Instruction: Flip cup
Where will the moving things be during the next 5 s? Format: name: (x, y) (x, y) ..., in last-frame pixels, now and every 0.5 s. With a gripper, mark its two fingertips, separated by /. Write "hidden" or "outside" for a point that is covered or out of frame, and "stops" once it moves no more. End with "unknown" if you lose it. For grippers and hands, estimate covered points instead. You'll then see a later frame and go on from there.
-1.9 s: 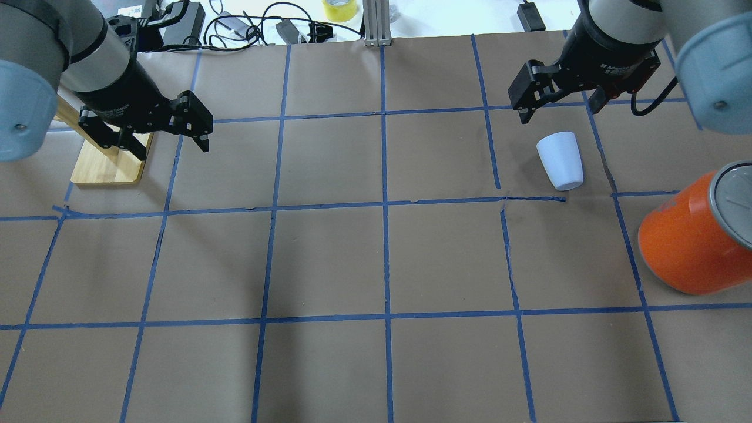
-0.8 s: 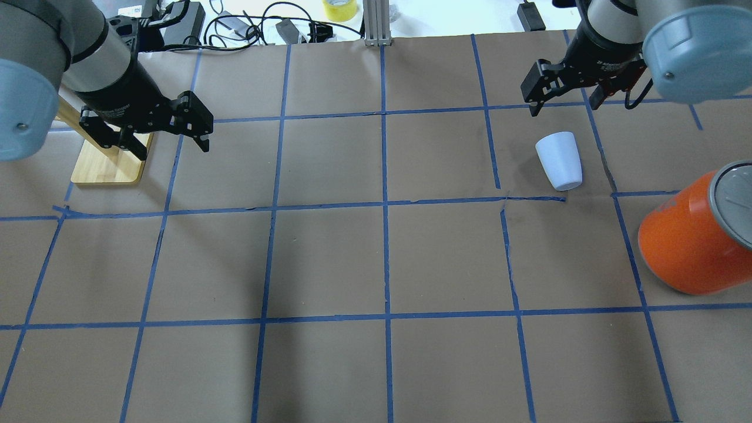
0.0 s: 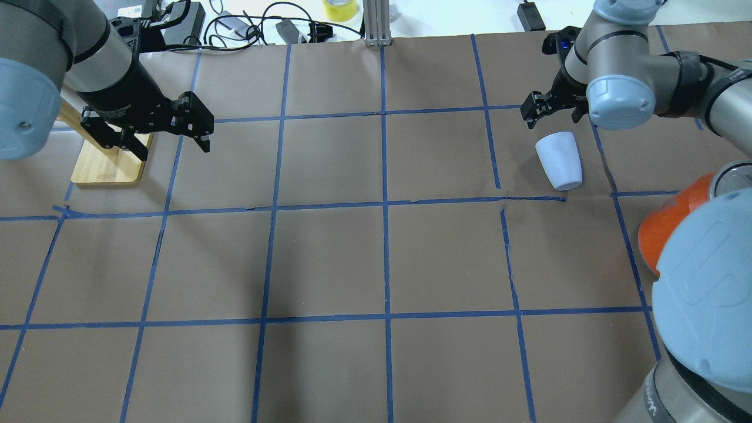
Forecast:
pale blue cup: (560, 160) (560, 160) (561, 160) (561, 161) (562, 162) (564, 160) (539, 147) (474, 150) (402, 177) (370, 191) (363, 193)
robot's right gripper: (532, 123)/(573, 118) (534, 137)/(574, 132) (535, 145)/(574, 139) (534, 151)/(572, 143) (535, 153)/(572, 143) (540, 154)/(573, 142) (527, 134)/(560, 120) (427, 149)/(454, 128) (362, 185)/(380, 155) (353, 201)/(357, 168) (348, 205)/(351, 172)

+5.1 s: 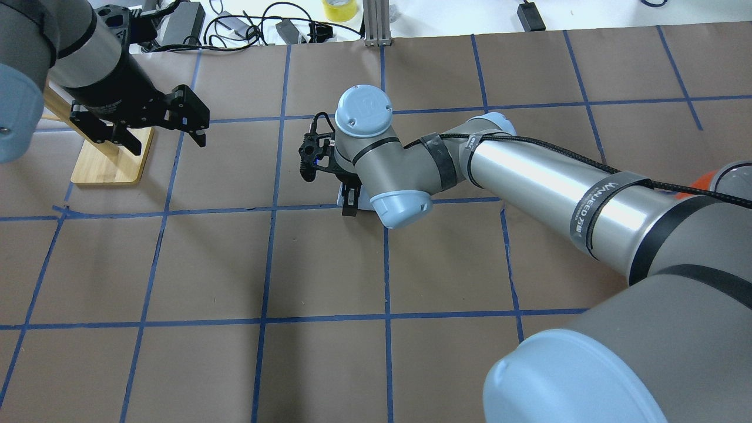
pale blue cup: (362, 194) (356, 190) (355, 189) (355, 189) (355, 189) (355, 189) (355, 189) (355, 189) (346, 184) (335, 177) (307, 161)
robot's left gripper: (142, 150)/(201, 142) (142, 151)/(201, 143) (144, 152)/(203, 143) (149, 153)/(206, 144) (210, 154)/(256, 138) (271, 157)/(306, 137) (306, 172)/(338, 154) (328, 185)/(359, 170) (344, 185)/(358, 178) (343, 160)/(347, 158) (312, 137)/(315, 136)
robot's right gripper: (348, 205)/(351, 171) (346, 202)/(350, 164) (353, 192)/(371, 154) (424, 162)/(461, 130) (492, 141)/(548, 121) (516, 116)/(581, 111) (536, 104)/(602, 102) stops

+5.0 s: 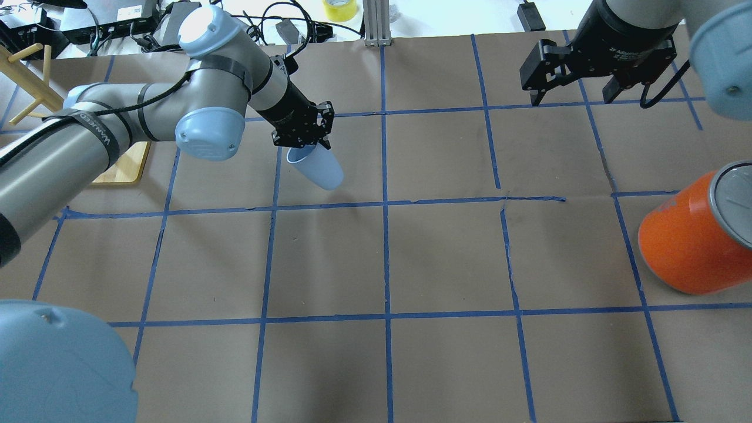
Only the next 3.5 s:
pale blue cup: (315, 166) (233, 120) (206, 130) (209, 143) stops
robot's left gripper: (317, 141)/(320, 140) (251, 102)/(254, 102) (214, 119)/(217, 118) (218, 129)/(221, 128) (214, 127)/(223, 126) (182, 114)/(228, 108) (148, 116)/(205, 106) (169, 137)/(227, 126)

